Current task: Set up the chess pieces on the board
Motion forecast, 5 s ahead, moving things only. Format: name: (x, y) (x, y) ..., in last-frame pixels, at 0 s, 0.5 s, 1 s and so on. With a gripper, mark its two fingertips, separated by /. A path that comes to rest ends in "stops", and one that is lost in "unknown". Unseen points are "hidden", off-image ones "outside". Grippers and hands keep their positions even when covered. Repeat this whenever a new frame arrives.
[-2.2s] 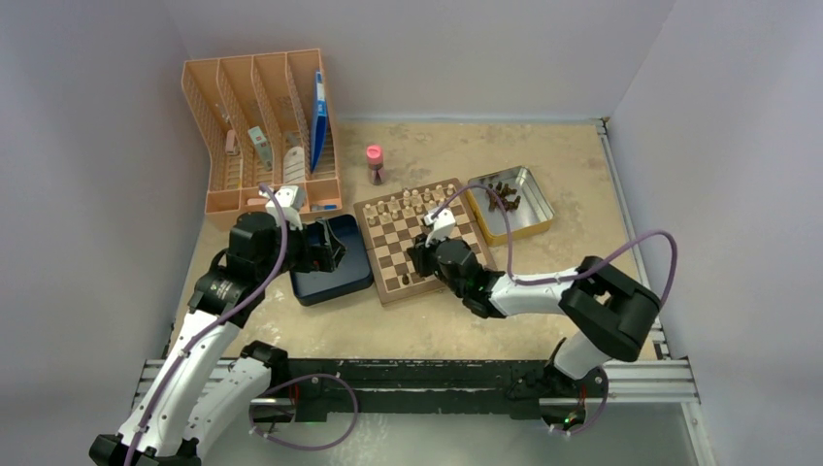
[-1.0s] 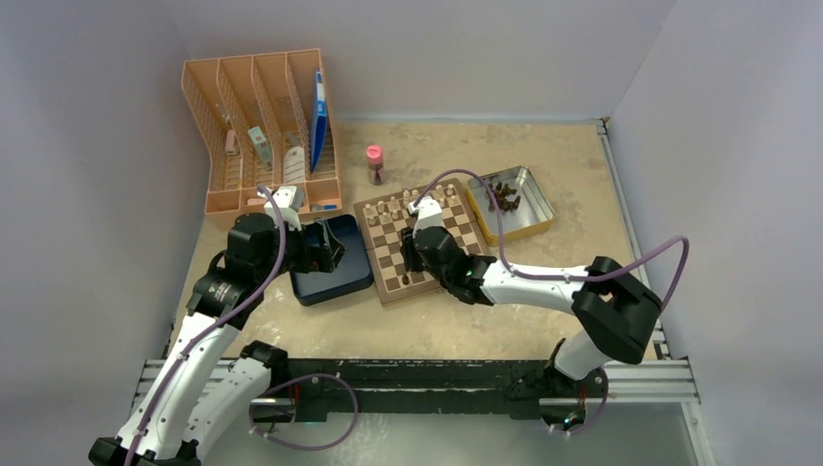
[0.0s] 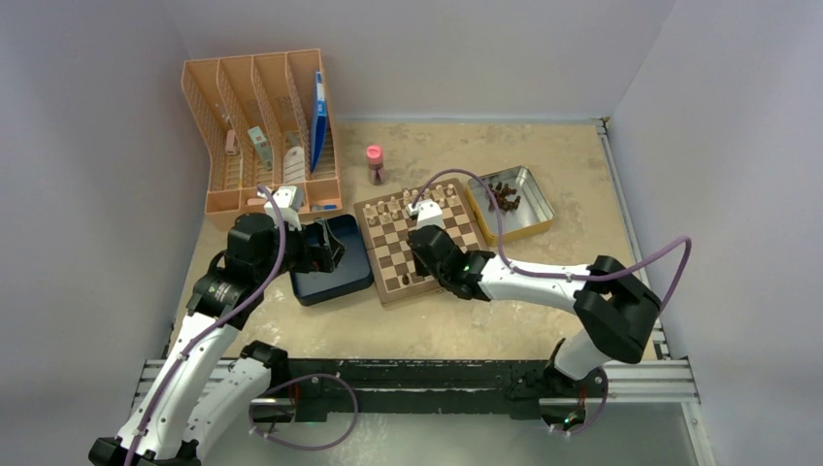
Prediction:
robot's right gripper: (415, 255)/(419, 253) (423, 260)/(427, 259) (434, 266)/(438, 265) (437, 264)/(441, 264) (438, 262)/(442, 262) (441, 263)/(445, 262) (442, 266)/(449, 265) (442, 264)/(449, 263) (441, 263)/(446, 262) (438, 261)/(445, 260) (435, 245)/(444, 245)

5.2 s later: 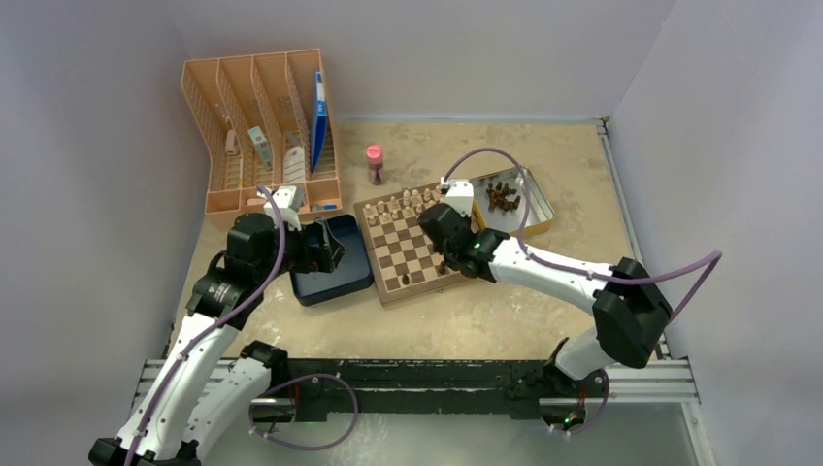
robot's right gripper: (443, 232)/(451, 232) (490, 180)/(499, 181) (491, 178)/(500, 179) (487, 180)/(495, 180) (486, 178)/(494, 178) (487, 179)/(494, 179) (487, 184)/(493, 184) (491, 183)/(494, 183) (490, 170)/(494, 171) (480, 173)/(484, 174) (477, 226)/(481, 226)

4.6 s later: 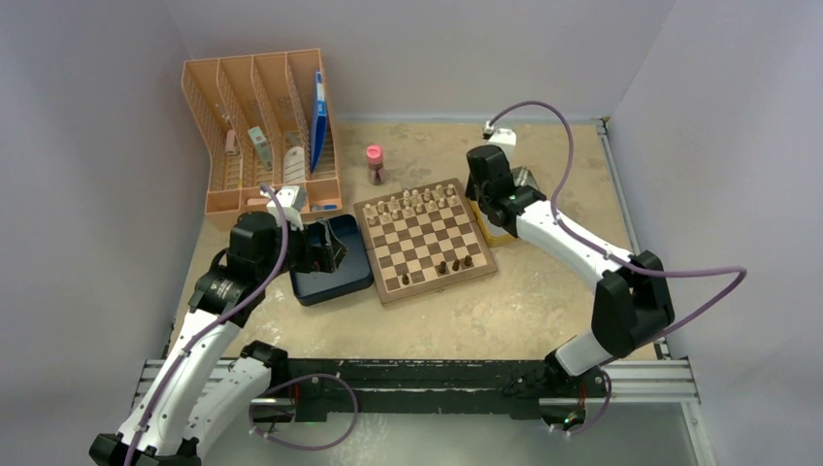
robot's right gripper: (477, 181)/(481, 181) (475, 235)/(479, 235) (481, 248)/(485, 249) (482, 255)/(486, 256) (484, 253)/(488, 254) (483, 252)/(488, 254) (483, 253)/(488, 254) (482, 253)/(487, 254) (480, 252)/(485, 254) (478, 248)/(484, 251) (477, 243)/(484, 246)

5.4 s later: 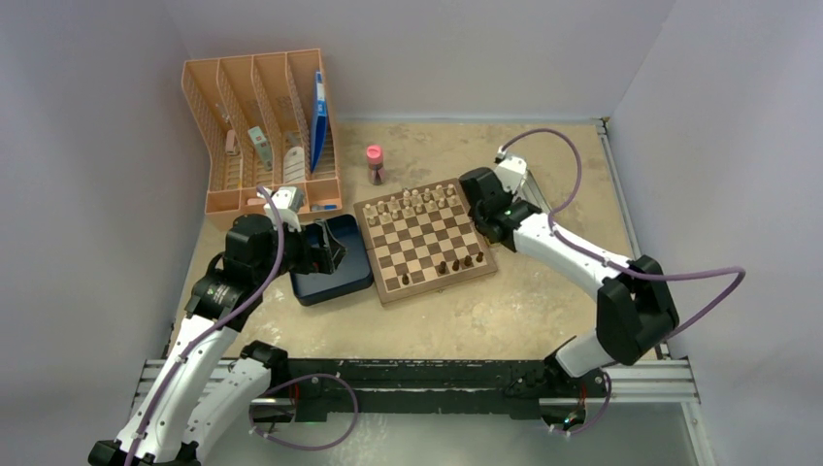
robot's right gripper: (482, 205)/(490, 207) (493, 186)/(501, 188) (513, 185)/(521, 187) (523, 190)/(531, 193) (518, 190)/(526, 193) (518, 191)/(525, 194) (516, 193)/(523, 196) (516, 195)/(522, 198) (516, 201)/(520, 202) (514, 197)/(517, 198) (494, 182)/(499, 183)

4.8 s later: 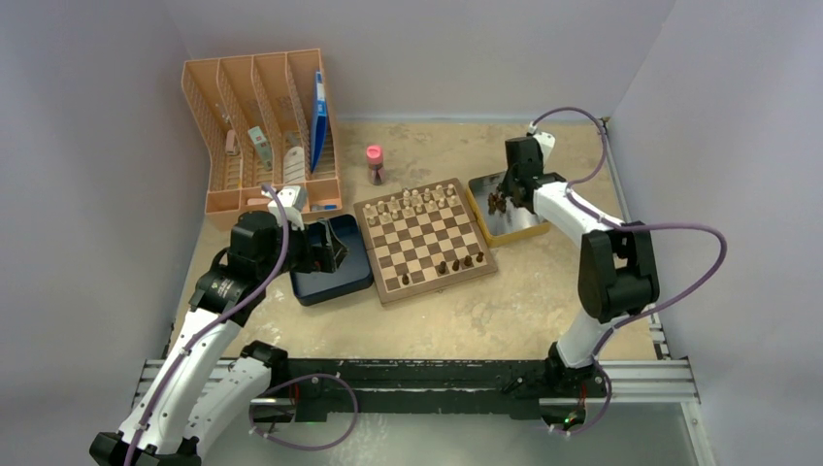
robot's left gripper: (313, 245)/(347, 249) (311, 245)/(346, 248) (302, 241)/(338, 244) (282, 240)/(320, 238) (277, 240)/(316, 237) (277, 240)/(316, 237) (277, 240)/(316, 237) (277, 240)/(316, 238) (278, 240)/(317, 238) (283, 241)/(321, 240) (287, 242)/(325, 242)
robot's right gripper: (511, 186)/(515, 187) (465, 186)/(470, 186) (408, 222)/(413, 221) (380, 275)/(385, 273) (382, 278)/(387, 277) (387, 277)/(392, 275) (388, 278)/(393, 277) (387, 277)/(395, 275) (384, 267)/(393, 265) (424, 204)/(433, 204) (506, 178)/(514, 181)

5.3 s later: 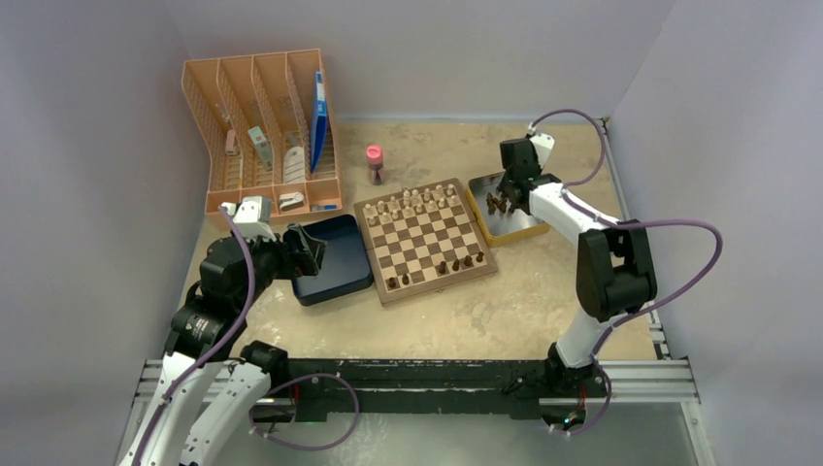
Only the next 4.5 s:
robot's right gripper: (512, 184)/(521, 187) (514, 198)/(521, 201) (513, 198)/(519, 200) (512, 199)/(518, 201) (515, 200)/(518, 201) (516, 201)/(518, 202) (514, 186)/(516, 187) (452, 199)/(454, 199) (412, 241)/(414, 241) (412, 261)/(414, 261)

